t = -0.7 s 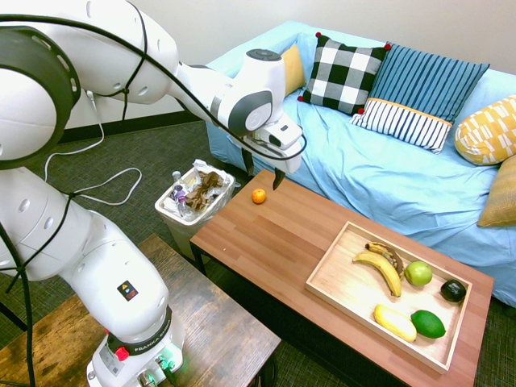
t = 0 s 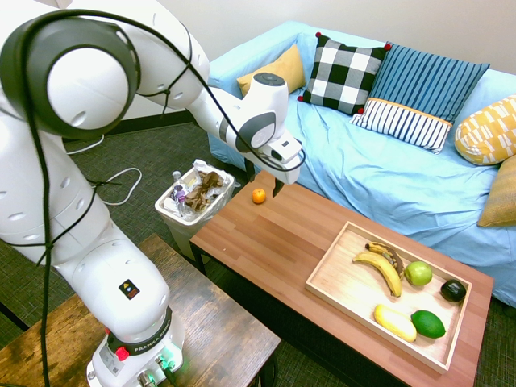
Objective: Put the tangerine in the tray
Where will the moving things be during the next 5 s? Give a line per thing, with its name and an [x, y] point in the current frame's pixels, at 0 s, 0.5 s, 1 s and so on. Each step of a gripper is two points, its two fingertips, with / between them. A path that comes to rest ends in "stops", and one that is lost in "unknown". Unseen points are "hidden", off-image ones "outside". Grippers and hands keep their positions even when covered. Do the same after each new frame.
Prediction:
small orange tangerine: [259, 196] [259, 196] [259, 196] [259, 196] [259, 196] [257, 195] [281, 191] [318, 203] [351, 245] [364, 269] [363, 275]
gripper: [275, 195]/[255, 181] [271, 187]/[252, 175] [265, 193]/[248, 182] [266, 203]/[250, 193] [267, 204]/[251, 194] [262, 203]/[251, 196] [273, 190]/[266, 185] [322, 210]/[315, 203] [358, 263]/[352, 253] [365, 281]/[359, 271] [364, 284]/[358, 274]

